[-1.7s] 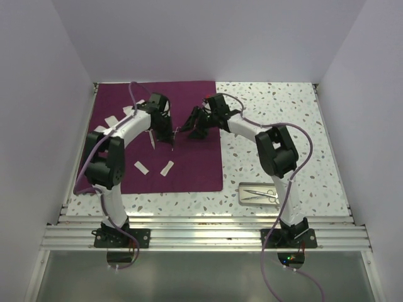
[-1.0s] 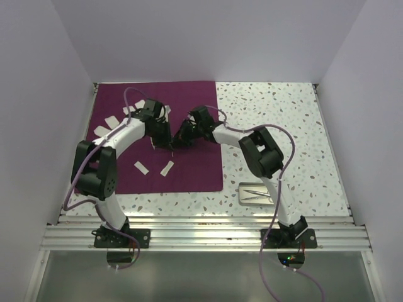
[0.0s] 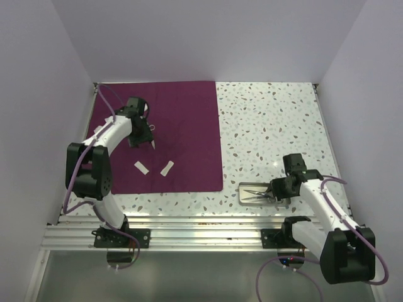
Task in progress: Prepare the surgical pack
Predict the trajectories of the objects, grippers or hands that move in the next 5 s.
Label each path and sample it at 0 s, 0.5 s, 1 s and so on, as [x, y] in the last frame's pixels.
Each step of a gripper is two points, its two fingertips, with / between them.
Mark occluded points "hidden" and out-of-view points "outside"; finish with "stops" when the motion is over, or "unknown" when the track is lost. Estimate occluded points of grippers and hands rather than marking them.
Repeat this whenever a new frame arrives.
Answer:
steel surgical scissors: [151, 135] [151, 135] [151, 135] [151, 135] [151, 135] [152, 135] [154, 142] [157, 149] stops
robot's left gripper: [139, 146]/[149, 142] [140, 147]/[150, 143] [142, 144]/[151, 140] [144, 140]/[150, 138] [151, 146]/[156, 145] [154, 146]/[156, 145] [157, 148]/[157, 148] [159, 157]/[159, 157] stops
robot's right gripper: [267, 192]/[267, 192] [266, 188]/[267, 191] [266, 186]/[268, 193] [266, 173]/[272, 178] [264, 173]/[270, 178] [252, 169]/[258, 173] [196, 143]/[204, 146] [160, 140]/[166, 142] [155, 147]/[160, 149] stops

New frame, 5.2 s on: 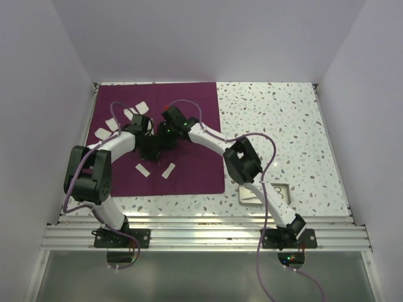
steel surgical scissors: [157, 151] [159, 152] [156, 152] [176, 144] [256, 164] [264, 185] [265, 191] stops
robot's left gripper: [159, 159]/[159, 159] [161, 160]/[161, 160] [150, 155]/[160, 152] [133, 139]/[145, 134] [124, 147]/[137, 141] [124, 149]/[137, 143] [125, 149]/[137, 143] [126, 149]/[137, 143] [127, 149]/[138, 143] [126, 149]/[138, 143] [124, 147]/[135, 139]
robot's right gripper: [153, 149]/[158, 150] [154, 150]/[155, 151] [154, 151]/[154, 151] [177, 142]/[177, 142] [258, 164]/[258, 164] [267, 193]/[267, 194] [269, 188]/[269, 189] [269, 184]/[269, 184] [268, 187]/[268, 189] [268, 188]/[269, 193] [267, 174]/[272, 177]

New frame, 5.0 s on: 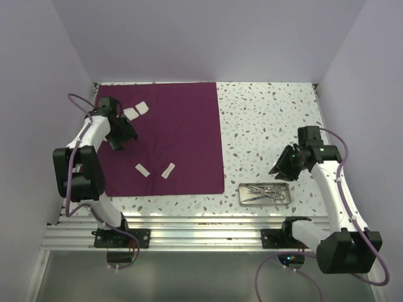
white gauze square: [103, 134] [103, 134] [103, 134] [104, 134] [104, 134] [104, 134] [105, 134] [106, 134] [100, 124] [107, 120] [110, 120]
robot's left gripper: [124, 148]/[136, 140] [105, 130]/[112, 122] [101, 136]/[106, 131] [101, 143]/[105, 138] [101, 142]/[104, 138] [100, 141]/[103, 137] [102, 137]/[102, 136] [103, 136]/[103, 136] [96, 123]/[96, 123] [104, 119]/[104, 119] [109, 119]/[109, 119]
robot's right gripper: [269, 173]/[274, 177] [247, 164]/[252, 166] [237, 159]/[243, 161] stops

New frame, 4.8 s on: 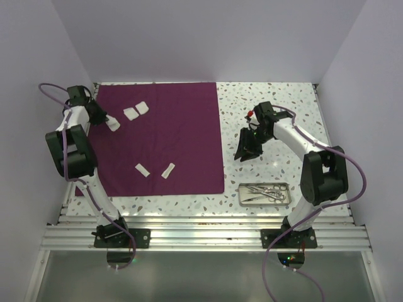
white gauze square: [110, 120] [111, 121] [112, 122] [113, 123] [113, 124] [113, 124] hidden hidden hidden [145, 128] [182, 156]
white gauze square: [113, 124] [113, 124] [113, 124] [113, 124] [113, 124] [113, 124] hidden hidden hidden [145, 128] [182, 157]
robot's left gripper: [108, 119]/[108, 119] [110, 121]/[110, 121] [111, 122]/[111, 122] [112, 127]/[112, 126] [105, 127]/[114, 122] [115, 121]/[125, 118] [113, 125]/[122, 124] [115, 124]/[119, 124] [117, 123]/[117, 123] [140, 123]/[140, 123] [180, 158]/[180, 158]
robot's right gripper: [235, 159]/[240, 160] [235, 159]/[240, 160] [235, 159]/[240, 160] [235, 158]/[240, 160] [235, 158]/[240, 160] [235, 160]/[240, 162] [235, 160]/[240, 162] [235, 160]/[240, 162] [234, 157]/[239, 158] [221, 155]/[228, 158] [202, 152]/[210, 158]

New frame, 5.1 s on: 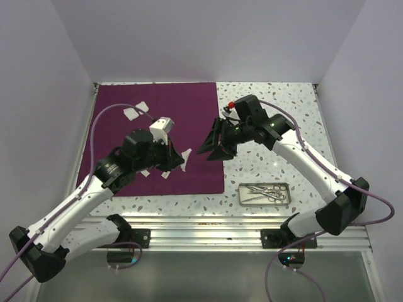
white gauze square: [185, 159] [194, 164] [193, 164] [213, 169] [240, 184] [248, 193] [248, 193] [249, 193] [250, 194] stops
white gauze square: [185, 160] [194, 164] [193, 164] [213, 170] [240, 185] [248, 193] [248, 194] [249, 194] [250, 194] stops
robot's left gripper: [184, 160]/[184, 160] [192, 165]/[192, 165] [193, 165]/[193, 165] [186, 159]/[198, 166] [176, 154]/[187, 159] [174, 158]/[185, 163] [173, 158]/[184, 162] [172, 157]/[183, 161] [172, 157]/[182, 160] [173, 158]/[183, 161] [167, 151]/[179, 152]
robot's right gripper: [198, 152]/[207, 158] [190, 156]/[198, 163] [191, 157]/[197, 162] [208, 169]/[208, 169] [248, 184]/[248, 184] [250, 192]/[250, 192] [245, 187]/[245, 187] [250, 190]/[250, 190] [253, 191]/[259, 193] [256, 190]/[257, 191] [248, 191]/[254, 194]

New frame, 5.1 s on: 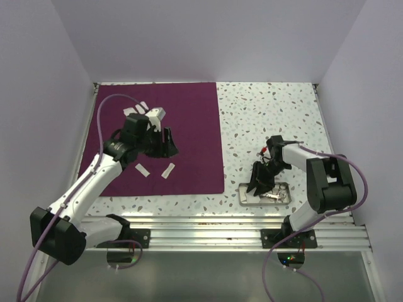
robot's left gripper: [166, 151]/[178, 151] [157, 135]/[171, 130] [138, 114]/[145, 109] [129, 111]/[137, 106] [133, 110]/[141, 109] [135, 114]/[141, 114] [135, 114]/[139, 114] [133, 115]/[133, 115] [133, 108]/[133, 108] [132, 102]/[132, 102] [136, 100]/[136, 100]
robot's right gripper: [247, 191]/[254, 194] [247, 176]/[257, 180] [238, 161]/[249, 165] [234, 162]/[244, 167] [234, 164]/[244, 169] [234, 169]/[244, 173] stops

